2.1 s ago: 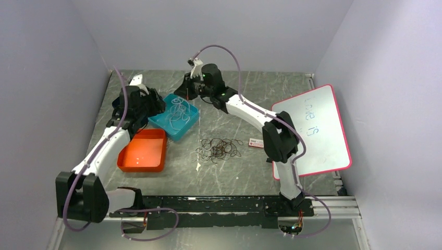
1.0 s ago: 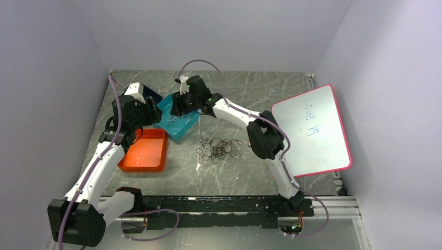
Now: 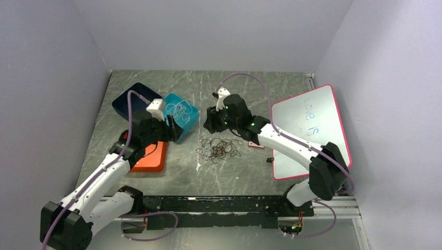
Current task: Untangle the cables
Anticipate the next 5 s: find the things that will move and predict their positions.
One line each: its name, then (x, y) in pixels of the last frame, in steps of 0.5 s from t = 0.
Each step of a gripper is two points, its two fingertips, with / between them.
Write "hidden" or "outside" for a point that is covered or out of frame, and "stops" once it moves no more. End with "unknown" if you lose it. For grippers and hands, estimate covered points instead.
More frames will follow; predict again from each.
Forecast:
white cable: (216, 148) (216, 148) (216, 148) (216, 148) (208, 140) (211, 133) (213, 132) (211, 129) (208, 119) (207, 101) (204, 92)
black cable: (220, 148) (220, 148) (220, 148) (220, 148) (219, 147) (218, 143) (219, 142) (218, 142) (217, 138) (214, 118) (211, 109)
robot's left gripper: (172, 128)/(182, 129) (184, 150)/(192, 150) (190, 152)/(193, 152) (192, 151)/(192, 151) (192, 134)/(192, 135) (201, 123)/(201, 123) (209, 123)/(209, 123) (209, 121)/(209, 121) (203, 109)/(204, 109) (200, 91)/(200, 91) (191, 67)/(191, 67)
robot's right gripper: (204, 125)/(211, 122) (209, 134)/(216, 131) (209, 135)/(216, 133) (211, 134)/(218, 132) (214, 132)/(223, 126) (212, 134)/(223, 118) (205, 132)/(213, 115) (205, 125)/(209, 118) (212, 137)/(215, 133) (215, 141)/(216, 139) (220, 147)/(221, 146)

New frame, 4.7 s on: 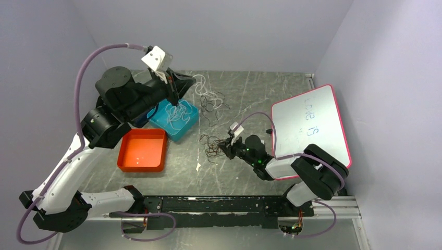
white cable: (207, 93) (202, 91) (200, 89) (198, 87) (200, 87) (200, 85) (202, 83) (204, 86) (198, 84) (175, 46) (176, 37)
black cable: (213, 108) (209, 109) (207, 107) (205, 104) (204, 101) (205, 98) (208, 96) (211, 101) (215, 122) (221, 141) (220, 146)
robot's left gripper: (195, 78)/(195, 78) (191, 65)/(191, 65) (192, 67)/(192, 67) (192, 63)/(192, 63) (192, 62)/(192, 62) (191, 63)/(192, 63) (192, 63)/(192, 63) (192, 63)/(192, 63) (187, 56)/(187, 56) (155, 12)/(155, 12) (159, 17)/(159, 17)
robot's right gripper: (218, 144)/(218, 143) (220, 145)/(225, 140) (219, 130)/(230, 119) (202, 123)/(211, 112) (201, 120)/(212, 111) (201, 116)/(212, 109) (195, 112)/(206, 107) (206, 114)/(206, 114) (223, 131)/(223, 131) (235, 148)/(235, 148) (233, 152)/(239, 151)

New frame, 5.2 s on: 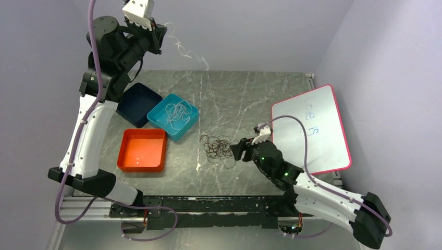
white cable: (185, 48) (182, 65) (184, 86) (178, 106) (177, 110) (177, 112) stops
robot's left gripper: (166, 27)/(166, 27) (171, 43)/(171, 43) (176, 64)/(176, 64) (167, 80)/(167, 80) (164, 90)/(164, 90) (162, 94)/(162, 94) (171, 111)/(171, 111) (174, 119)/(176, 120) (169, 110)/(177, 111) (165, 108)/(179, 110) (160, 119)/(177, 122)
robot's right gripper: (231, 145)/(242, 142) (234, 133)/(247, 127) (214, 117)/(225, 106) (221, 126)/(234, 116) (221, 130)/(235, 121) (221, 134)/(235, 125) (222, 135)/(235, 126) stops

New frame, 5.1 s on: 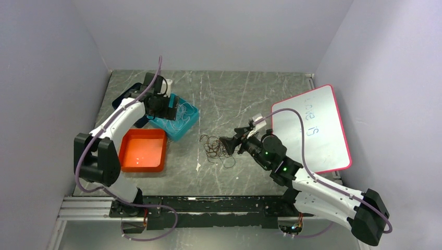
black cable: (218, 148) (218, 148) (218, 148) (218, 148) (218, 148) (219, 147) (220, 145) (221, 137) (221, 131) (220, 129) (218, 127)
robot's left gripper: (157, 115)/(175, 119) (155, 111)/(173, 114) (160, 113)/(175, 115) (163, 111)/(178, 114) (165, 114)/(178, 117) (165, 115)/(179, 117) (168, 115)/(182, 119) (180, 107)/(191, 114) (200, 107)/(210, 120) (209, 110)/(219, 126) (211, 104)/(222, 118)
robot's right gripper: (220, 137)/(234, 129) (214, 135)/(227, 127) (218, 134)/(232, 127) (227, 134)/(237, 132) (226, 140)/(233, 138) (226, 141)/(230, 140) (228, 135)/(228, 135) (228, 118)/(228, 118) (226, 110)/(226, 110) (223, 107)/(223, 107) (220, 109)/(220, 109)

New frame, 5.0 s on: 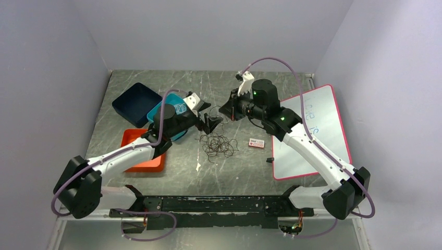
black cable: (218, 127) (219, 122) (220, 116) (225, 99) (230, 82) (232, 78) (234, 75) (237, 71) (224, 79) (203, 92) (172, 112)
robot's left gripper: (212, 105)/(223, 118) (224, 114)/(226, 117) (226, 130)/(228, 132) (229, 137)/(230, 140) (227, 143)/(228, 145) (226, 144)/(228, 146) (223, 137)/(226, 140) (200, 121)/(210, 128) (150, 106)/(165, 106) (109, 80)/(128, 78) (92, 91)/(113, 88)
robot's right gripper: (220, 109)/(220, 109) (219, 101)/(219, 101) (220, 90)/(220, 90) (224, 76)/(224, 76) (238, 55)/(238, 55) (262, 28)/(262, 28) (256, 35)/(256, 35) (251, 42)/(251, 42) (240, 47)/(240, 47) (202, 66)/(202, 66) (168, 79)/(168, 79)

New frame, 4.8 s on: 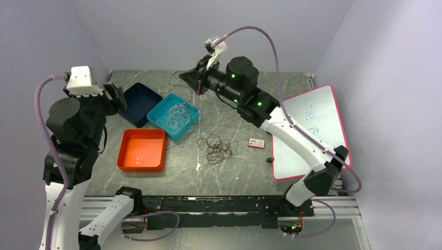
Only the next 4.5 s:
black cable: (179, 108) (157, 120) (152, 132) (148, 144) (144, 153) (144, 158) stops
robot's left gripper: (98, 88)/(119, 86) (80, 95)/(103, 92) (76, 100)/(100, 96) (84, 101)/(107, 98) (92, 102)/(114, 100) (96, 103)/(118, 102) (96, 104)/(118, 103) (110, 103)/(130, 103) (148, 103)/(162, 106) (172, 115)/(183, 119)
robot's right gripper: (179, 75)/(179, 75) (146, 87)/(146, 87) (131, 102)/(131, 102) (134, 122)/(134, 122) (142, 137)/(142, 137) (143, 147)/(145, 145) (141, 141)/(146, 135) (163, 133)/(170, 127) (211, 132)/(219, 127) (218, 146)/(224, 139)

